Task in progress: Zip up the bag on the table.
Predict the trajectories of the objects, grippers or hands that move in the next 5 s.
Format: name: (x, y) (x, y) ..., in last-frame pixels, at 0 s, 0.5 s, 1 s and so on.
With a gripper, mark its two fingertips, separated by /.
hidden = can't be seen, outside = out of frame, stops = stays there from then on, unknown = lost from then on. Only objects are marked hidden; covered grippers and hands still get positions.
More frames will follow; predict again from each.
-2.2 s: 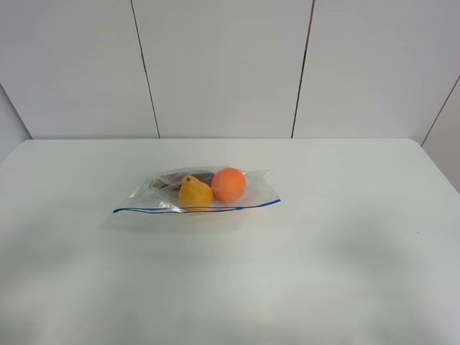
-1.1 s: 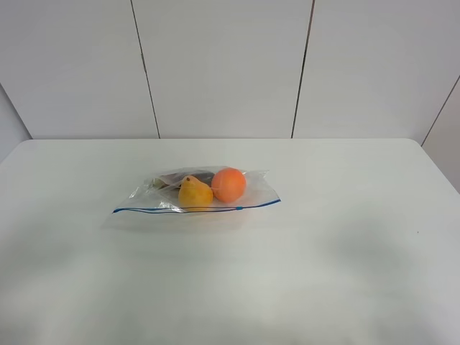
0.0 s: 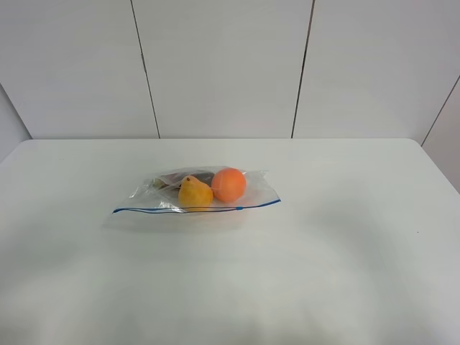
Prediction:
left gripper: outside outside outside outside outside outside outside (42, 200)/(22, 195) (121, 247)/(87, 214) (168, 239)/(135, 202) (212, 227)/(180, 190)
right gripper: outside outside (291, 202)/(317, 216) (257, 197)/(279, 209) (252, 198)/(264, 205) (256, 202)/(259, 205) (255, 206)/(259, 208) stops

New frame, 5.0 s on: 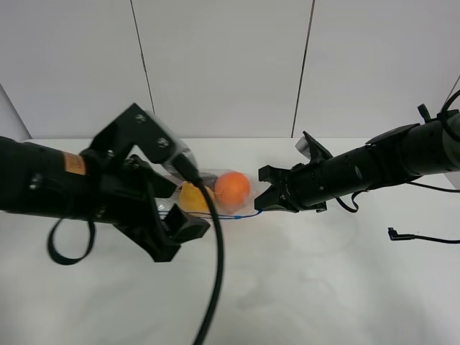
left gripper: (209, 226)/(177, 188) (246, 246)/(219, 214) (255, 243)/(230, 218) (252, 245)/(231, 220) (244, 231)/(238, 224) (242, 229)/(237, 225) (217, 231)/(213, 228) (165, 214)/(162, 211) (131, 206)/(128, 203) (127, 202)/(125, 199) (132, 200)/(131, 197)

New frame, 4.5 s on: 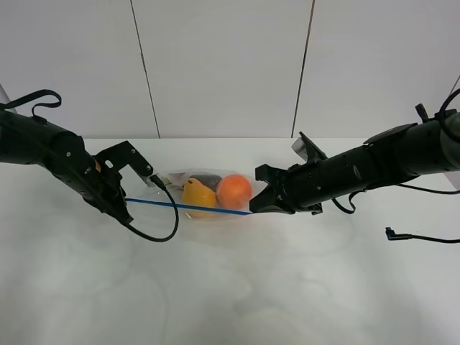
clear zip bag of fruit with blue zipper: (198, 194) (200, 194) (201, 193) (197, 197) (195, 202) stops
left gripper: (127, 202)/(125, 199) (132, 200)/(131, 197) (134, 191)/(134, 188) (113, 163)/(114, 153) (74, 139)/(75, 129) outside outside outside outside outside outside
right gripper: (249, 209)/(253, 212) (252, 211)/(256, 214) (255, 213)/(258, 216) (256, 213)/(260, 216) (258, 214)/(262, 217) (259, 214)/(262, 217) (259, 215)/(263, 218) (261, 216)/(265, 219) (262, 217)/(266, 220) (264, 217)/(267, 220) (255, 215)/(278, 221)

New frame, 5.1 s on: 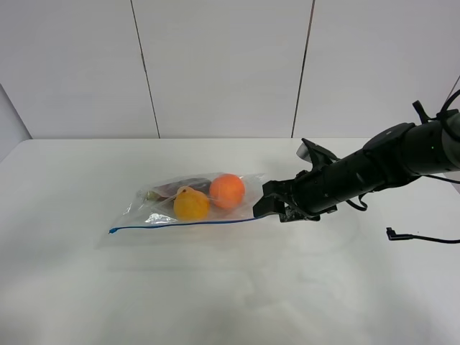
right gripper: (254, 214)/(280, 221) (275, 212)/(305, 216) (357, 188)/(392, 195) (396, 191)/(437, 199) (394, 203)/(434, 211) outside outside outside outside outside outside

